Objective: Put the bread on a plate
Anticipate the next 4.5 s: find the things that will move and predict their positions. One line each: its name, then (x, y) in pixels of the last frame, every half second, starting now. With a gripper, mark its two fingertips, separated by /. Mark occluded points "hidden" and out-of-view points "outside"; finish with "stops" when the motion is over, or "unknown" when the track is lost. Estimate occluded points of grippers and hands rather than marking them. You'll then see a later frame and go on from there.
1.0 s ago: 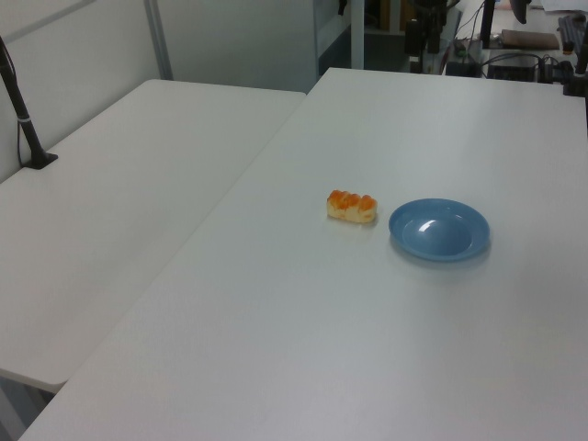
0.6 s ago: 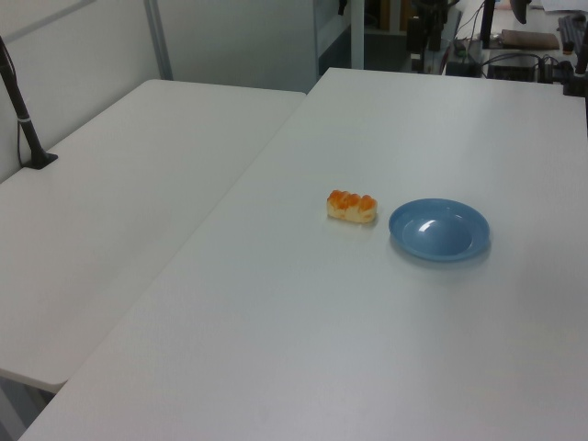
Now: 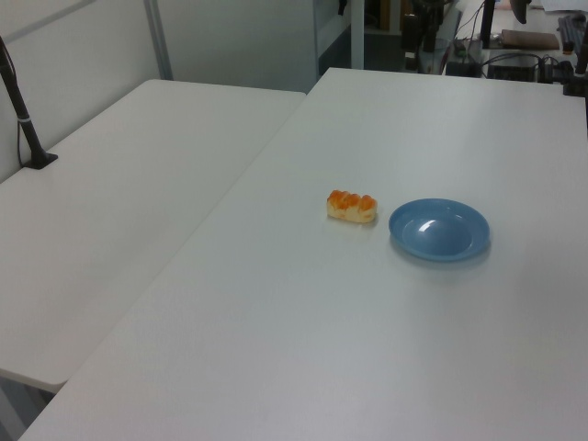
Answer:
bread roll: (352, 207) (352, 207) (352, 207) (351, 208) (350, 197) (398, 189) (435, 216) (441, 224) stops
gripper: (427, 53)/(411, 69) (397, 97)/(381, 114) (358, 173)/(343, 192) (351, 197)/(338, 216) (343, 195)/(335, 206) (388, 182)/(381, 192) (426, 213)/(421, 225) (432, 219)/(425, 233) (431, 198)/(419, 221) (427, 121)/(415, 143)

